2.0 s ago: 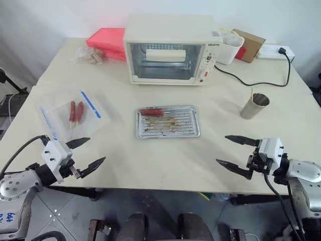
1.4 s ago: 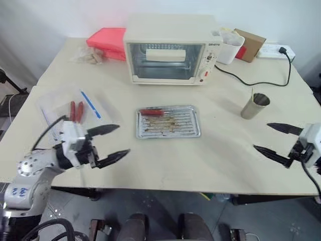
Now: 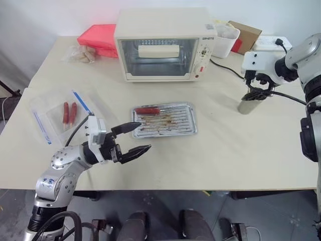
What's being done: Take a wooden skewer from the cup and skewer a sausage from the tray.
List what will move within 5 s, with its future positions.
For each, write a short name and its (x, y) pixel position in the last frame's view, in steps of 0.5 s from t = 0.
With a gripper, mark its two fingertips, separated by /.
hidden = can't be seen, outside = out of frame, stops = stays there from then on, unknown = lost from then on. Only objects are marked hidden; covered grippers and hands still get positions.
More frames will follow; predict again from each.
wooden skewer: (248, 97) (248, 97) (249, 92) (230, 97) (207, 105) (189, 126) (170, 132) (162, 127) (162, 126) (165, 124) (161, 121)
metal cup: (252, 101) (252, 101) (250, 93) (249, 92) (249, 92) (249, 92) hidden hidden hidden hidden (249, 92)
left gripper: (141, 124)/(151, 146) (142, 123)/(152, 145) (140, 119)/(150, 141) (130, 122)/(141, 143) (119, 126)/(130, 146) (111, 135)/(121, 154) (142, 121)/(149, 142) (149, 119)/(154, 136) (153, 122)/(156, 129) (155, 124)/(157, 127) (147, 125)/(148, 127)
right gripper: (248, 90)/(241, 99) (249, 88)/(247, 90) (250, 86)/(248, 88) (237, 87)/(235, 89) (220, 92)/(219, 94) (205, 111)/(205, 113) (189, 115)/(189, 117) (181, 111)/(181, 113) (180, 110)/(180, 113) (181, 110)/(181, 114) (185, 110)/(188, 122)

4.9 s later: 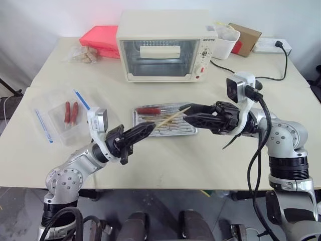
wooden skewer: (170, 119) (127, 127) (97, 135) (87, 136) (90, 134) (93, 131) (95, 132) (95, 131) (98, 130) (118, 148) (136, 155)
red sausage: (148, 111) (148, 111) (146, 111) (145, 111) (143, 111) (143, 112) (142, 117) (143, 118) (147, 114) (184, 120) (188, 144)
metal cup: (249, 92) (249, 92) (246, 92) (245, 91) (243, 91) (242, 90) (241, 90) (242, 90) (243, 90) (242, 90) (247, 92)
left gripper: (154, 123)/(156, 125) (116, 131)/(118, 133) (89, 139)/(91, 141) (79, 141)/(81, 143) (82, 139)/(84, 141) (86, 136)/(88, 138) (88, 136)/(90, 137) (88, 136)/(90, 137) (91, 135)/(93, 137) (113, 147)/(114, 150) (132, 152)/(133, 155)
right gripper: (179, 108)/(183, 118) (209, 119)/(209, 138) (204, 111)/(200, 131) (175, 102)/(170, 122) (151, 107)/(148, 124) (144, 108)/(141, 124) (144, 112)/(142, 129) (144, 116)/(143, 123) (149, 112)/(148, 117) (187, 117)/(187, 123) (190, 141)/(191, 146)

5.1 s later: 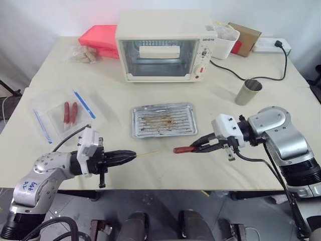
wooden skewer: (140, 156) (144, 154) (148, 155) (148, 156) (150, 157) (151, 156) (151, 156) (153, 156) (160, 151) (165, 149) (162, 149)
red sausage: (188, 149) (188, 149) (187, 151) (189, 150) (187, 150) (188, 151) (189, 152) (184, 152) (182, 149) (182, 147) (179, 147)
left gripper: (136, 153)/(136, 156) (139, 151)/(139, 154) (141, 153)/(141, 156) (141, 153)/(141, 156) (143, 155)/(143, 157) (143, 154)/(144, 157) (143, 154)/(144, 157) (146, 153)/(146, 156) (152, 149)/(152, 152) (156, 147)/(157, 150) (154, 148)/(154, 150)
right gripper: (190, 146)/(191, 152) (190, 146)/(191, 152) (189, 148)/(190, 153) (190, 147)/(192, 153) (189, 147)/(190, 153) (190, 147)/(192, 153) (191, 148)/(193, 154) (186, 149)/(187, 155) (183, 146)/(184, 152) (181, 144)/(183, 151) (180, 142)/(183, 155)

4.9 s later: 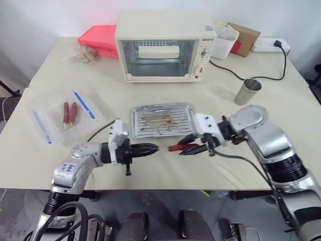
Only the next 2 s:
wooden skewer: (167, 149) (142, 153) (71, 135) (50, 113) (54, 106)
red sausage: (184, 147) (160, 147) (80, 122) (55, 101) (57, 96)
left gripper: (159, 147)/(159, 149) (135, 151)/(136, 154) (66, 138)/(68, 140) (47, 116)/(49, 116) (51, 107)/(54, 107)
right gripper: (177, 144)/(179, 154) (191, 135)/(198, 159) (191, 117)/(190, 144) (190, 112)/(186, 141) (189, 112)/(186, 142)

